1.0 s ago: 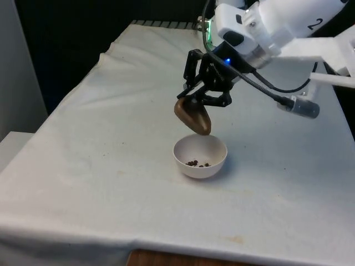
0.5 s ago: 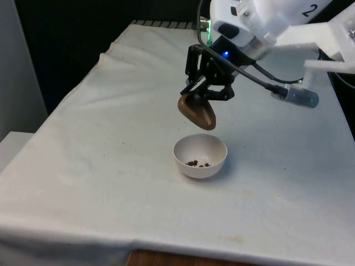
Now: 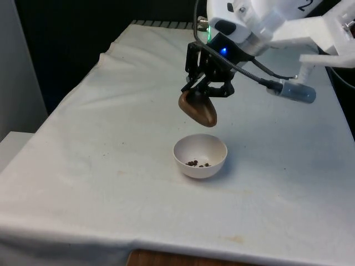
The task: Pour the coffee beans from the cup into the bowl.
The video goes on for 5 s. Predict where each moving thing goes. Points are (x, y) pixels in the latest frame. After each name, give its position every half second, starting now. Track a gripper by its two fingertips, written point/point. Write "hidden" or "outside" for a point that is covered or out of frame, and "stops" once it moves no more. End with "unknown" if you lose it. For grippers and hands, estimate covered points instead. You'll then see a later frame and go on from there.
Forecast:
brown wooden cup: (198, 109) (195, 104) (195, 101) (199, 102) (201, 101) (203, 100) (206, 101) (210, 101) (215, 107) (220, 112) (227, 118)
black two-finger gripper: (183, 91)/(189, 95) (179, 87)/(186, 91) (179, 84)/(186, 88) (182, 86)/(189, 90) (184, 86)/(190, 90) (185, 87)/(192, 90) (188, 89)/(195, 92) (191, 91)/(199, 94) (196, 98)/(203, 101) (200, 106)/(207, 108) (207, 113)/(214, 115)

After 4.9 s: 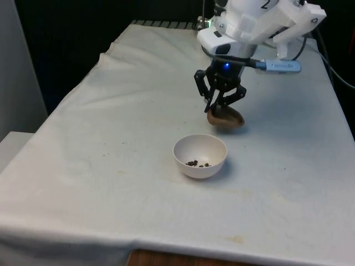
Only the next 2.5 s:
brown wooden cup: (225, 117) (232, 123) (239, 126) stops
black two-finger gripper: (206, 112)/(212, 114) (211, 119)/(219, 120) (218, 124)/(225, 124) (212, 121)/(236, 122) (205, 115)/(243, 118) (201, 100)/(240, 106)

